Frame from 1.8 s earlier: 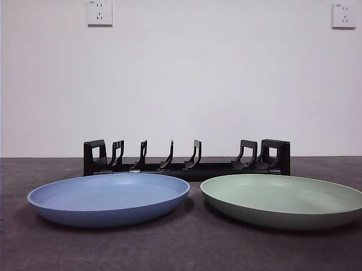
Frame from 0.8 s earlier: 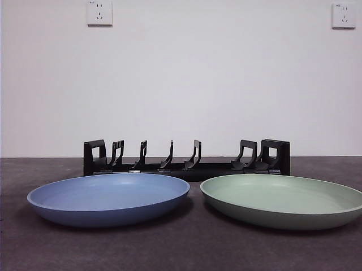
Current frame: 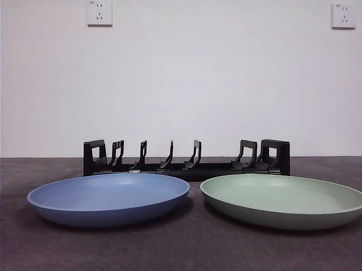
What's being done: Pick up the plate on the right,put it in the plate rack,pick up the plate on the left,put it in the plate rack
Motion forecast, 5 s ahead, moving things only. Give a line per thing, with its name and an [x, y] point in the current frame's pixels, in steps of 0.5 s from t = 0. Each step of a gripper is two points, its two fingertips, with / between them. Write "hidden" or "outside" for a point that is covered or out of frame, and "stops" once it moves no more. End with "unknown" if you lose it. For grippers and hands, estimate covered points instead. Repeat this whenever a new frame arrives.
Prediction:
green plate: [283, 201] [283, 201] [283, 201] [283, 201] [283, 201] [281, 200] [275, 131] [264, 61] [243, 33] [239, 30] [238, 31]
left gripper: outside outside outside outside [79, 2]/[82, 0] [81, 9]/[84, 0] [117, 18]/[120, 6] [159, 29]/[162, 9] [195, 41]/[200, 7] [196, 43]/[202, 23] [198, 39]/[200, 30]
right gripper: outside outside [323, 146]/[361, 151] [319, 171]/[361, 177] [332, 201]/[359, 199] [334, 197]/[345, 196] [329, 124]/[339, 123] [320, 51]/[331, 51] [304, 26]/[315, 27] [300, 24]/[313, 26] [300, 23]/[313, 25]

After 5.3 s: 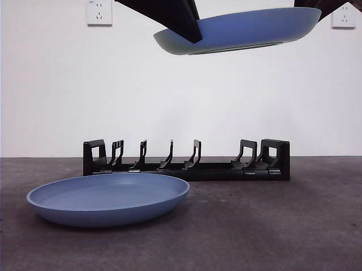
green plate: [238, 32] [217, 41] [192, 43] [152, 20] [140, 76] [138, 115] [135, 128] stops
left gripper: [198, 41]/[200, 34] [194, 44]/[196, 38] [196, 35]/[195, 31] outside [147, 46]/[148, 43] [148, 89]/[149, 86] [144, 105]/[147, 101] [134, 89]/[147, 80] outside outside outside
right gripper: [299, 22]/[312, 24] [279, 27]/[291, 41] outside outside outside outside outside outside [223, 23]/[252, 44] [181, 150]/[213, 160] [173, 190]/[202, 196]

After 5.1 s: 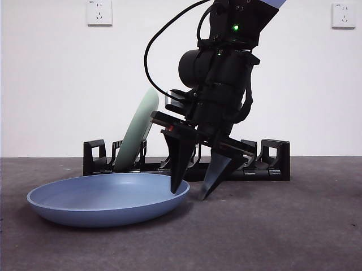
blue plate: [108, 199] [111, 199] [129, 65] [136, 45] [144, 54] [193, 37] [211, 46] [197, 89] [190, 113] [190, 125] [192, 128]
left gripper: outside [55, 27]/[59, 6] [86, 61]/[115, 45] [104, 54]/[110, 39] [119, 46]/[122, 34] outside outside [212, 67]/[213, 64] [206, 94]/[208, 91] [206, 108]/[209, 105] [206, 109]/[212, 105]
right gripper: [173, 193]/[201, 199] [185, 184]/[192, 185] [203, 75]/[209, 79] [211, 52]/[216, 56] [216, 48]/[228, 56] outside outside outside outside outside outside

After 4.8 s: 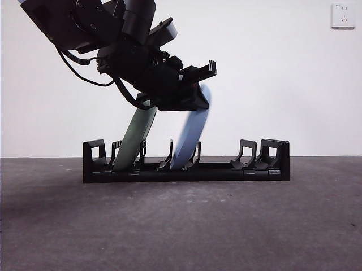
left gripper: [206, 109]/[209, 106] [205, 109]/[218, 104] [195, 66]/[213, 57] [175, 23]/[196, 8] outside outside outside outside outside outside outside

